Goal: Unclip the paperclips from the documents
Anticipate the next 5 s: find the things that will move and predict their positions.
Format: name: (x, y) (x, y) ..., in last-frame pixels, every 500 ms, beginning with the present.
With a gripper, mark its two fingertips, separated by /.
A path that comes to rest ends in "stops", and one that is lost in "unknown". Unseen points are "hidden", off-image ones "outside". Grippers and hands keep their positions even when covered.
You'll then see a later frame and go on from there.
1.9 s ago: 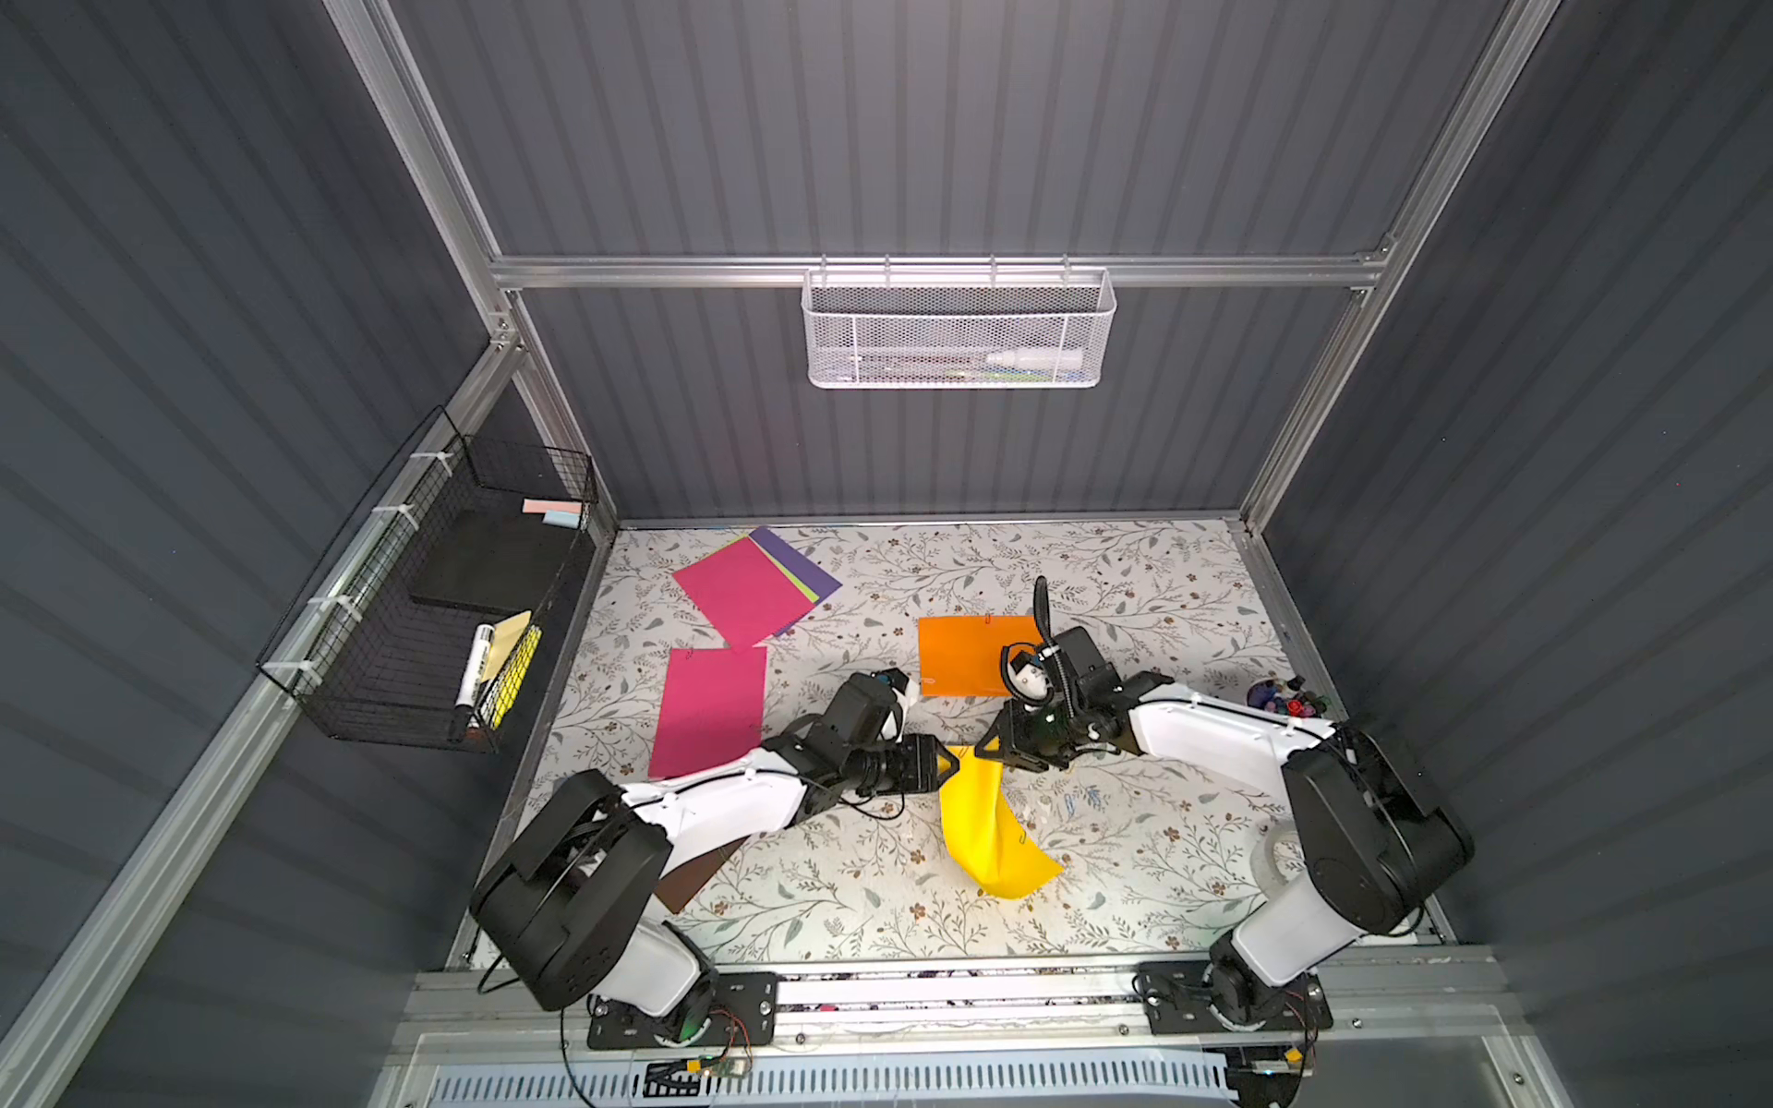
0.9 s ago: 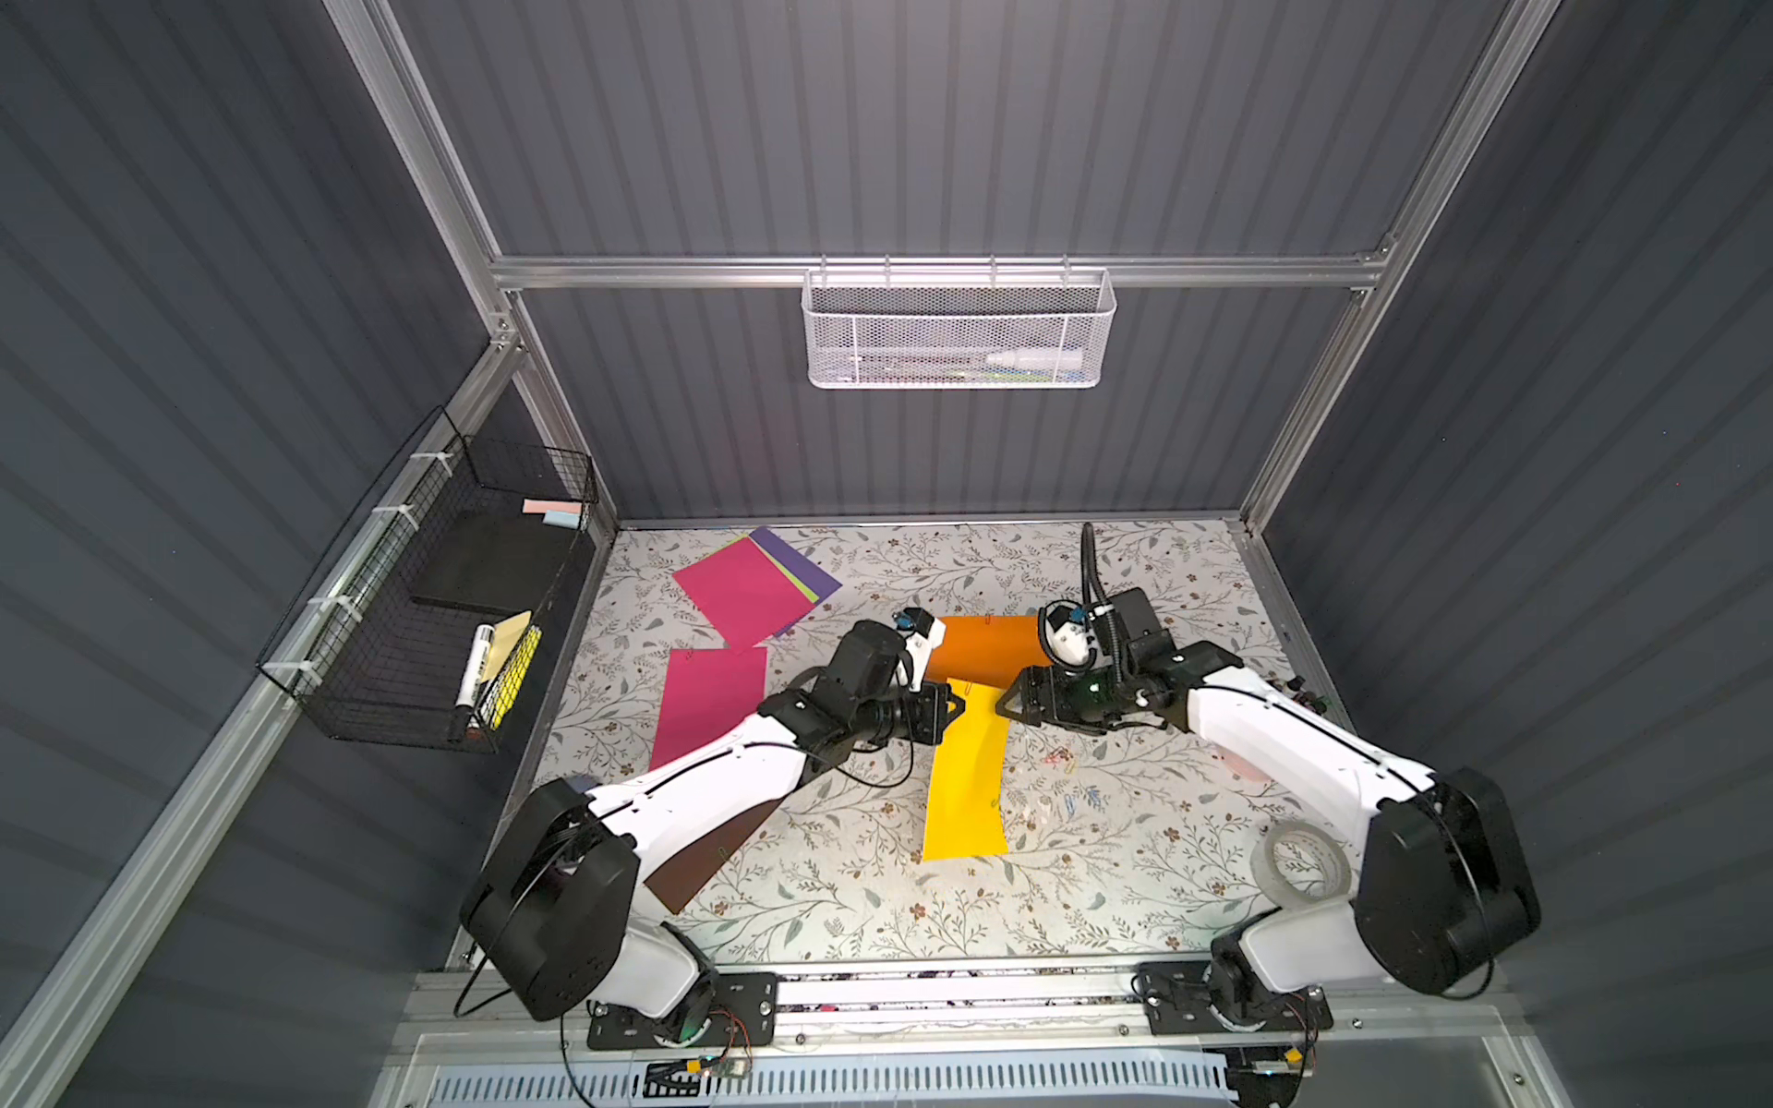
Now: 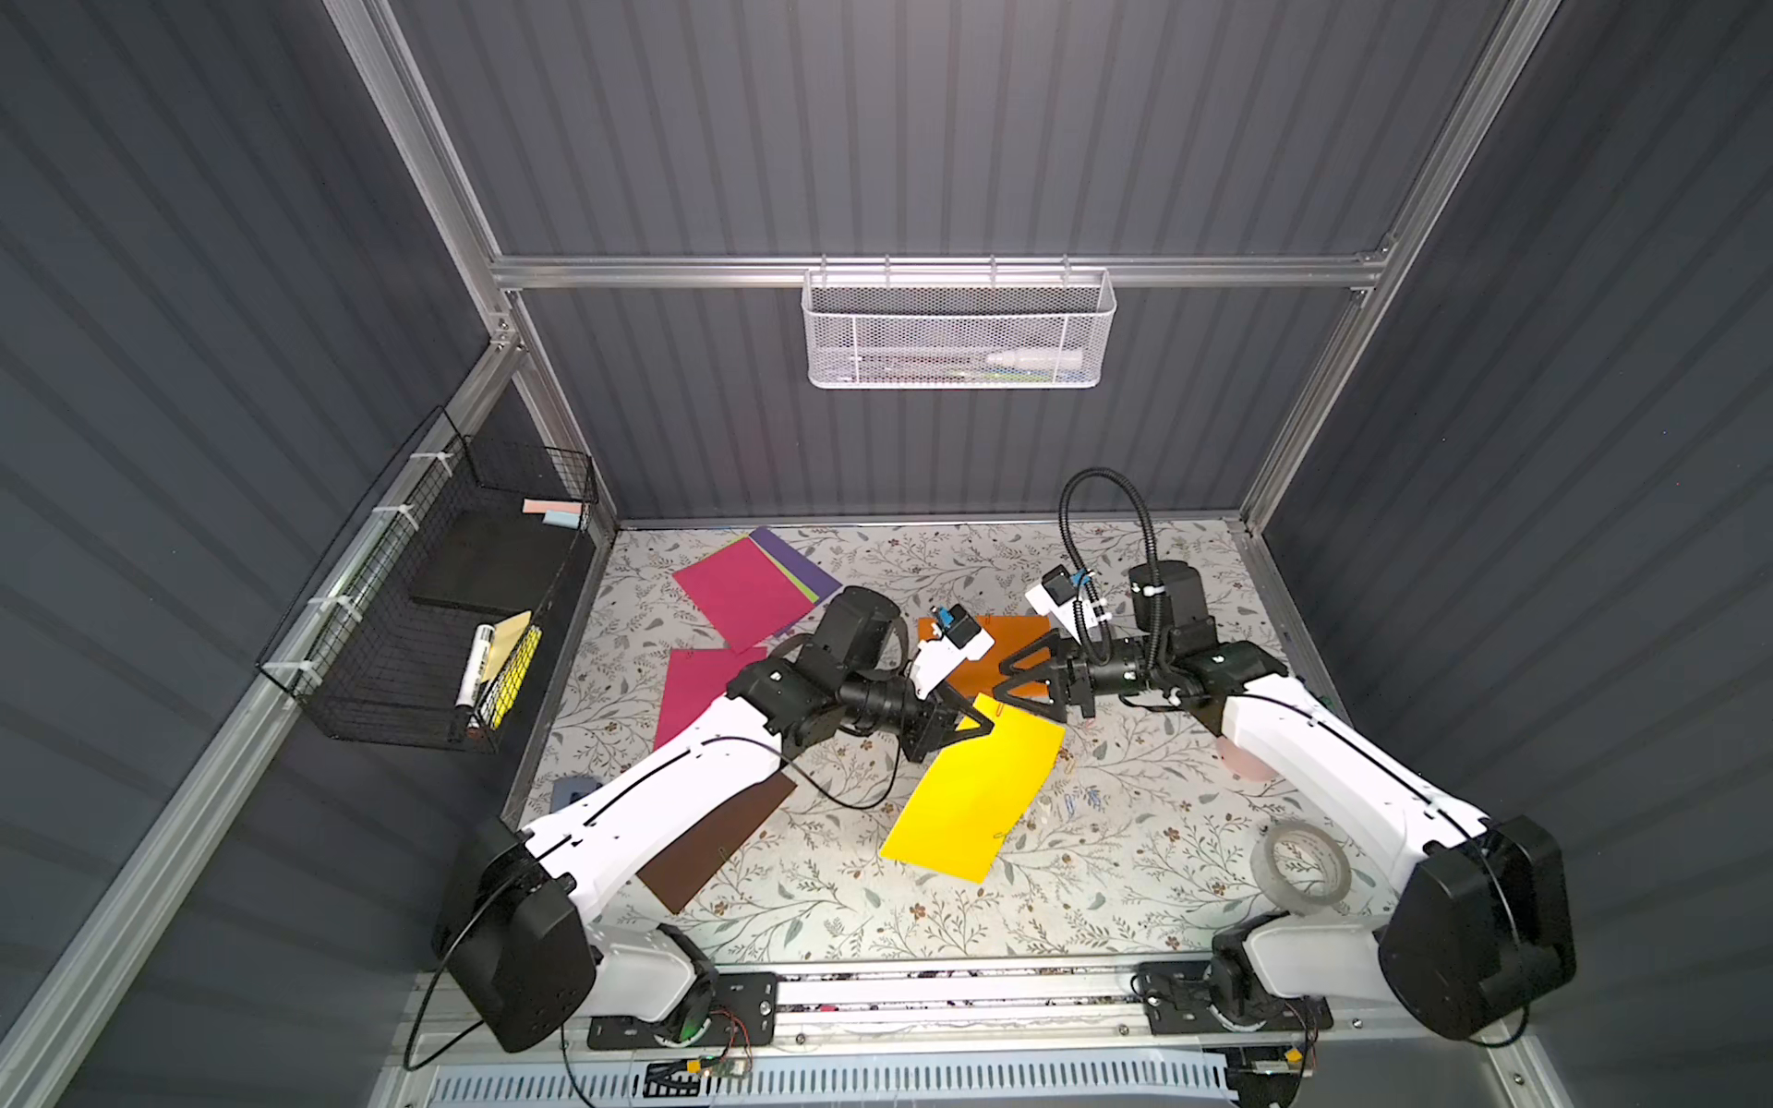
yellow paper document: (975, 789) (975, 787) (975, 785) (966, 784) (958, 789) (949, 773) (942, 730) (949, 712) (960, 726) (959, 714) (958, 690)
robot's left gripper: (991, 729)/(992, 730) (993, 737)/(993, 737) (989, 733)/(990, 734) (983, 732)/(984, 733) (980, 744)/(980, 745) (968, 729)/(968, 730) (952, 679)/(953, 680) (949, 662)/(949, 663) (958, 678)/(959, 679) (954, 673)/(962, 695) (953, 705)/(954, 706)
robot's right gripper: (995, 693)/(1001, 668) (1001, 709)/(995, 690) (1004, 709)/(1001, 701) (1004, 706)/(1004, 705) (1016, 693)/(1015, 693) (1044, 740)/(1044, 740) (1055, 756)/(1074, 760) (1030, 729)/(1044, 708) (1003, 714)/(1002, 685) (995, 693)/(995, 693) (997, 682)/(994, 670)

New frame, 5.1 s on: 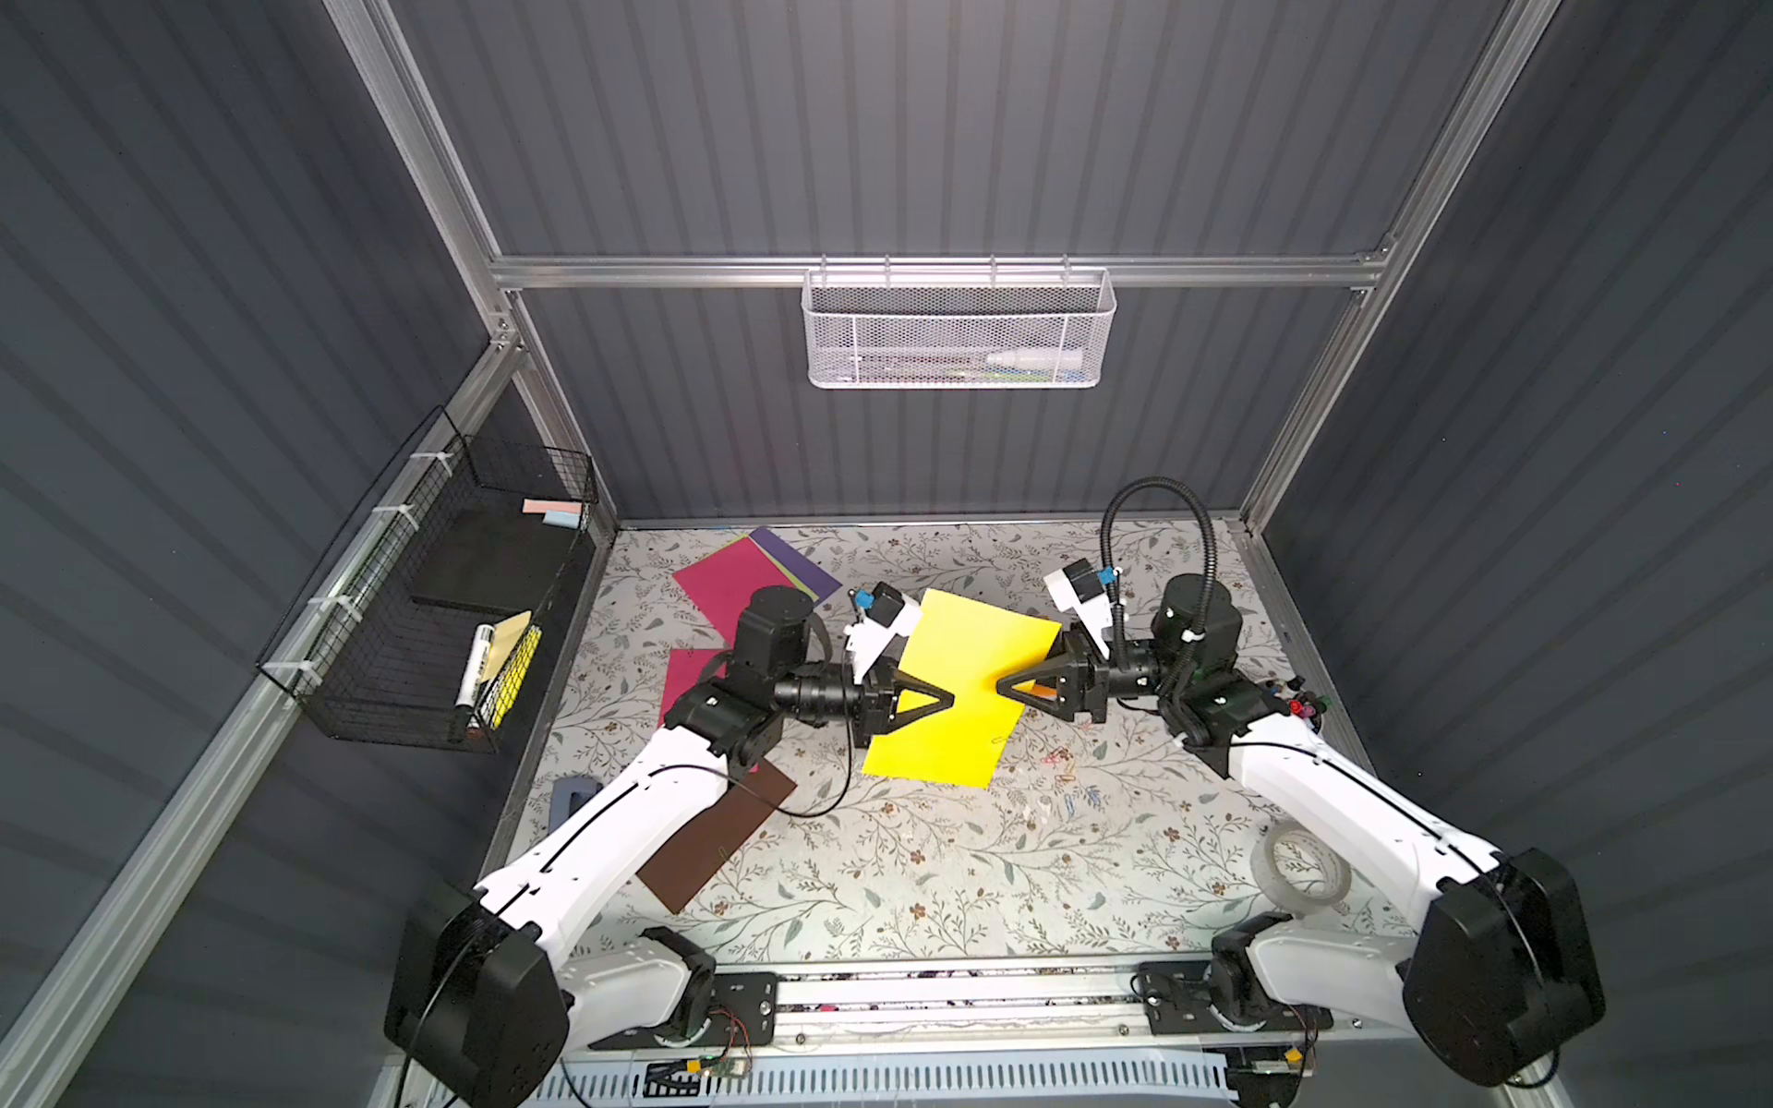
yellow paper document: (958, 687) (953, 679) (953, 673) (955, 677) (956, 681) (947, 674) (934, 658) (849, 592) (773, 572) (759, 577) (759, 584)
robot's left gripper: (953, 700)/(953, 702) (953, 691)/(953, 692) (945, 685)/(946, 686) (945, 684)/(945, 685) (942, 684)/(943, 685) (941, 684)/(941, 685) (928, 671)/(929, 671) (854, 594)/(855, 594) (761, 575)/(762, 574) (728, 564)/(755, 551) (684, 550)/(732, 527)
robot's right gripper: (998, 688)/(992, 667) (996, 725)/(992, 707) (1001, 733)/(998, 720) (996, 724)/(996, 723) (1000, 726)/(1000, 725) (1008, 723)/(1007, 721) (1018, 718)/(1018, 717) (1046, 774)/(1046, 774) (1026, 769)/(1055, 771) (980, 698)/(1014, 695) (984, 670)/(1030, 662)

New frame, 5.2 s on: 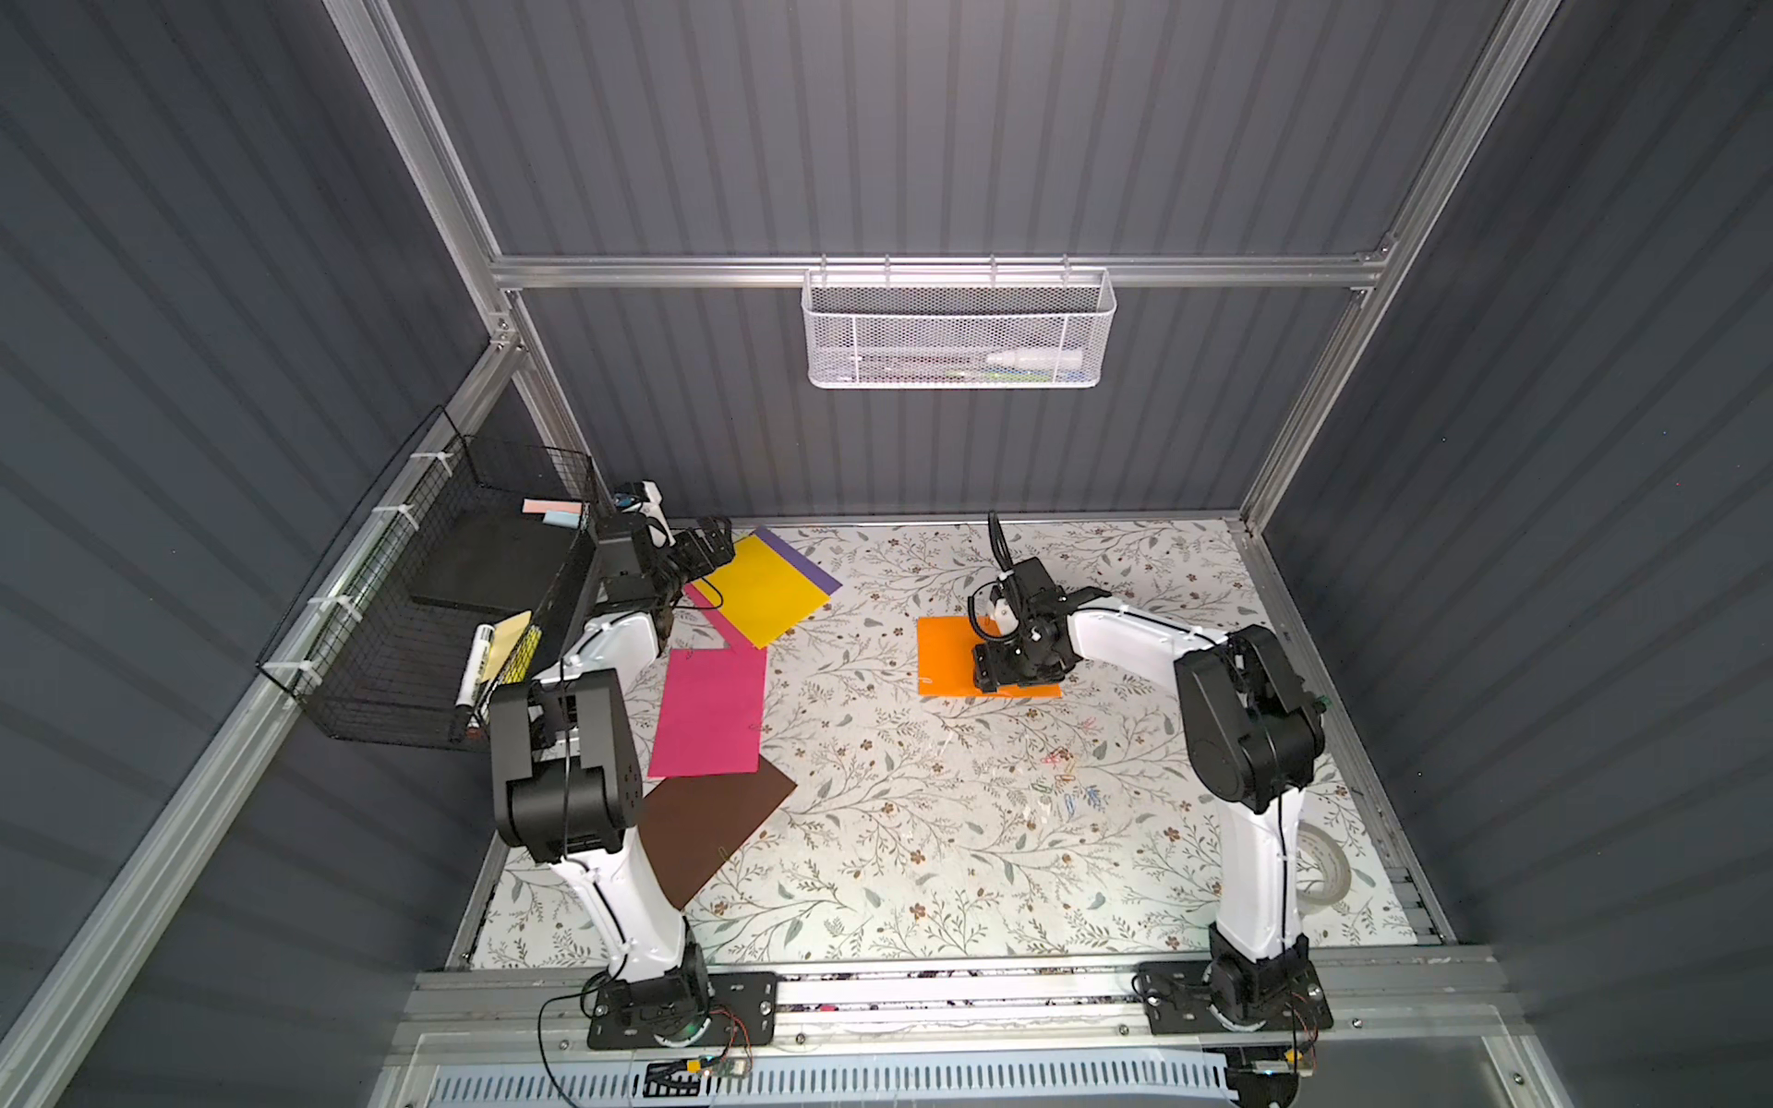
orange paper document: (989, 656) (945, 715) (941, 718) (936, 723) (920, 729) (925, 731) (917, 723) (912, 725) (922, 704) stops
robot's left gripper: (677, 542)/(728, 520) (747, 552)/(801, 538) (798, 638)/(850, 627) (835, 700)/(885, 689) (848, 717)/(886, 709) (861, 705)/(887, 703) (867, 700)/(887, 699) (869, 700)/(891, 699) (861, 676)/(911, 675) (860, 669)/(896, 669) (887, 654)/(899, 658)
robot's right gripper: (975, 679)/(1020, 673) (907, 747)/(949, 749) (958, 681)/(1005, 681) (953, 720)/(998, 720) (944, 733)/(989, 735) (929, 692)/(971, 696) (906, 694)/(946, 701) (909, 701)/(923, 704) (920, 680)/(927, 683) stops

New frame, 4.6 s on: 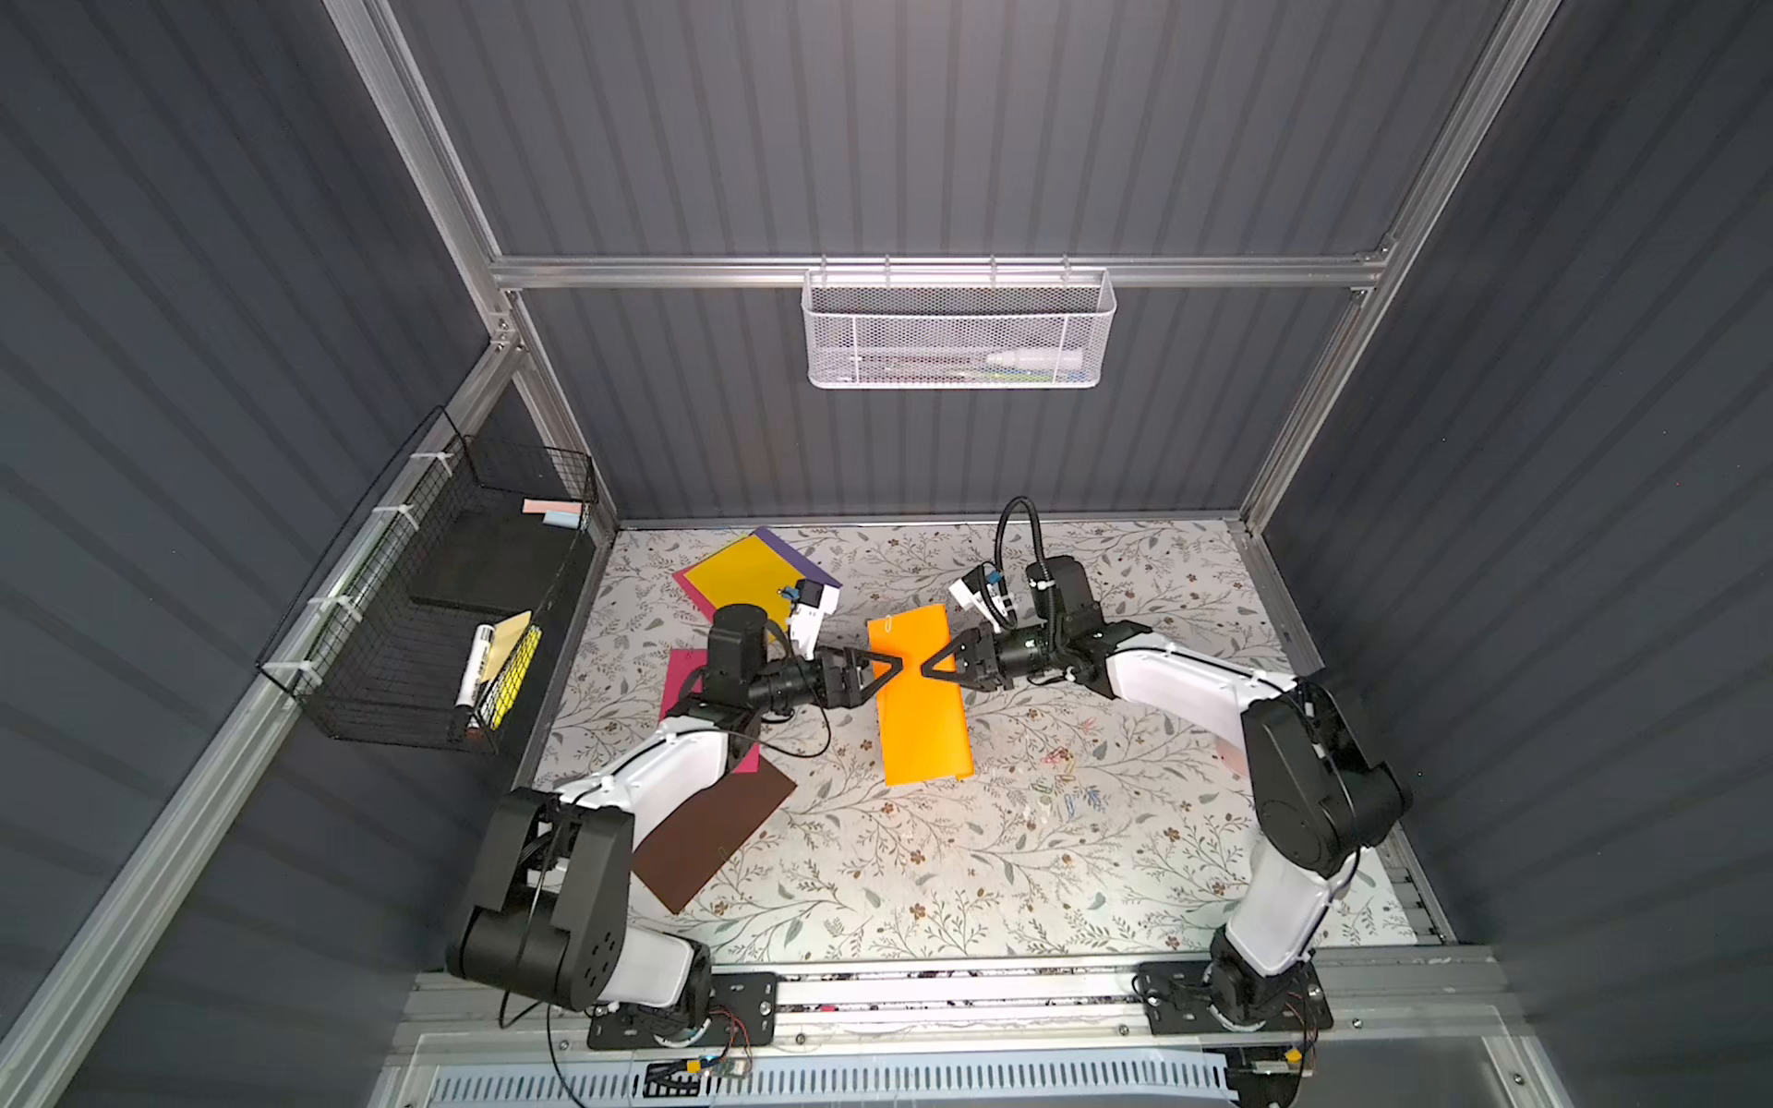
orange paper document: (920, 695) (913, 711) (896, 712) (892, 716) (908, 733) (911, 735) (914, 734) (917, 734) (917, 739) (916, 739) (914, 721)
robot's left gripper: (868, 660)/(900, 664) (889, 654)/(897, 657) (892, 644)/(892, 644) (894, 663)/(895, 663) (926, 685)/(927, 686) (929, 687)/(929, 688) (929, 690)/(930, 690) (930, 691)/(930, 692) (930, 693)/(931, 693) (930, 693)/(931, 694) (932, 672)/(932, 673)
robot's right gripper: (922, 669)/(926, 671) (911, 678)/(915, 681) (913, 701)/(926, 704) (968, 692)/(991, 679) (947, 663)/(951, 648) (932, 667)/(932, 658) (932, 667)/(932, 666) (937, 671)/(937, 668) (941, 668)/(941, 668) (956, 660)/(956, 660) (1017, 724)/(1018, 724)

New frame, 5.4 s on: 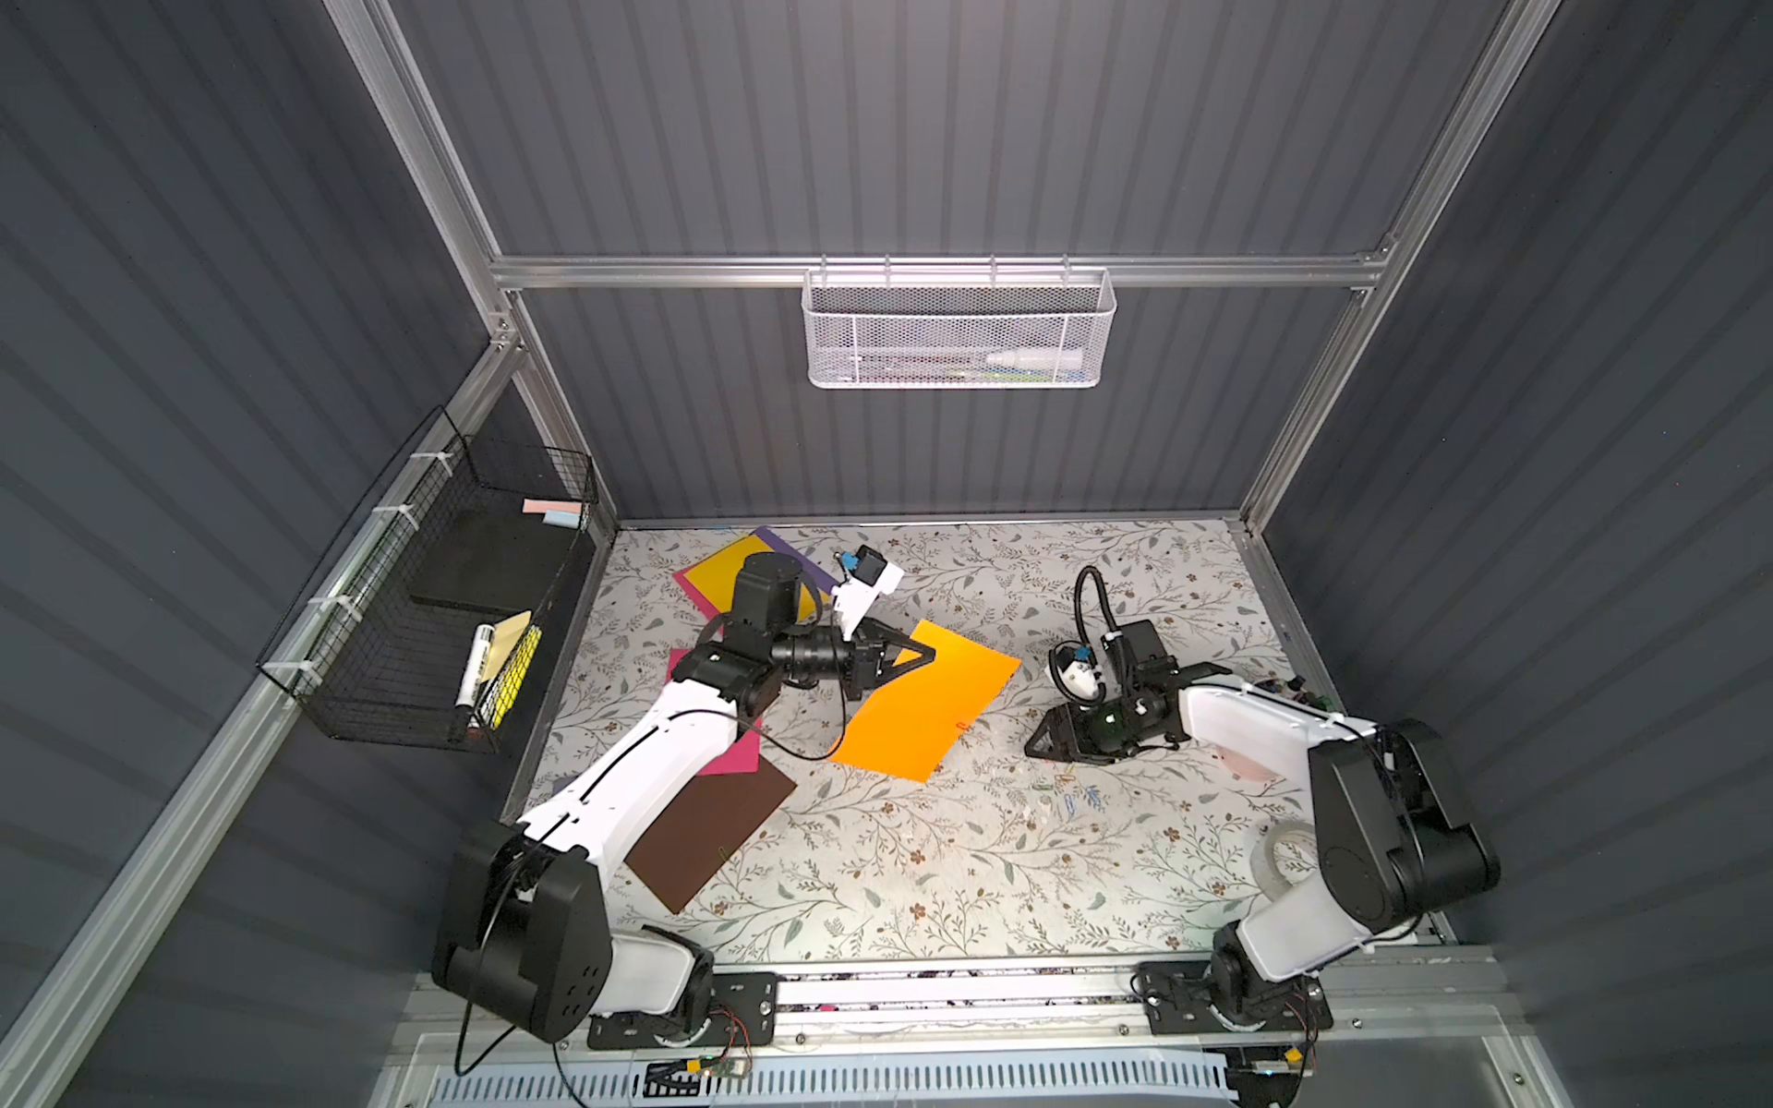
orange paper document: (925, 701) (931, 695) (928, 690) (931, 680) (930, 663) (925, 654) (921, 655) (911, 650) (892, 641) (834, 616) (777, 592)
robot's left gripper: (933, 655)/(934, 655) (936, 647)/(936, 648) (935, 646)/(935, 646) (926, 652)/(929, 662) (922, 652)/(922, 653) (919, 646)/(919, 646) (909, 642)/(909, 642) (908, 646)/(908, 647) (897, 636)/(897, 636) (849, 572)/(849, 572) (767, 560)/(767, 559)
robot's right gripper: (1026, 748)/(1049, 750) (1000, 722)/(1011, 703) (978, 683)/(978, 675) (980, 666)/(980, 666) (978, 683)/(977, 669) (978, 680)/(977, 676) (979, 684)/(979, 684) (979, 687)/(979, 686) (989, 685)/(989, 685) (1024, 747)/(1025, 747) (1044, 770)/(1055, 772)

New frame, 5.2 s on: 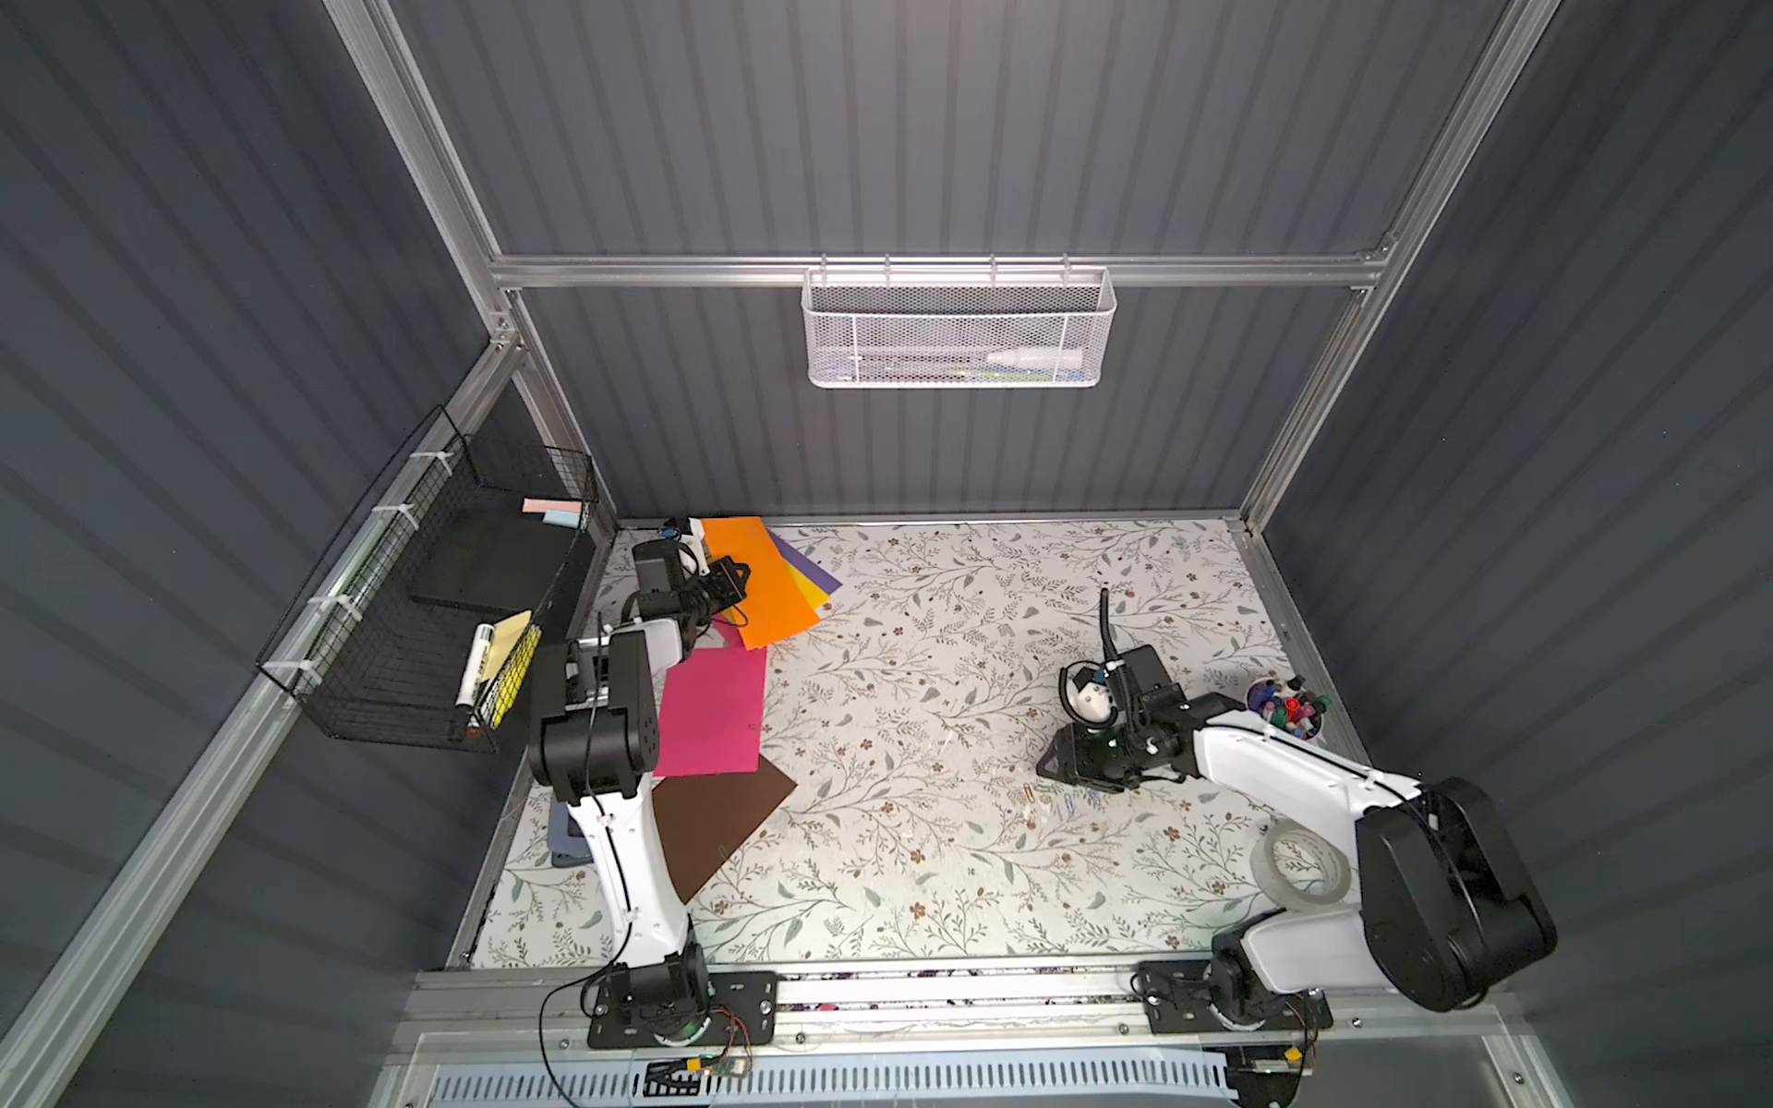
pink paper document: (709, 712) (709, 712) (709, 712) (762, 726) (898, 759) stops
robot's left gripper: (749, 568)/(750, 568) (676, 598)/(723, 569) (695, 662)/(740, 634) (786, 691)/(828, 669) (919, 729)/(961, 703) (864, 691)/(909, 676) (843, 751)/(884, 740) (860, 773)/(901, 761) (858, 725)/(895, 717) (852, 742)/(886, 736) (861, 738)/(891, 733)
robot's right gripper: (1037, 768)/(1062, 773) (1030, 760)/(1061, 765) (1020, 751)/(1052, 756) (1021, 744)/(1054, 747) (1007, 742)/(1040, 748) (957, 733)/(995, 745) (930, 715)/(969, 729) (911, 699)/(950, 711) (931, 700)/(971, 707) (917, 720)/(958, 728) (901, 719)/(939, 728)

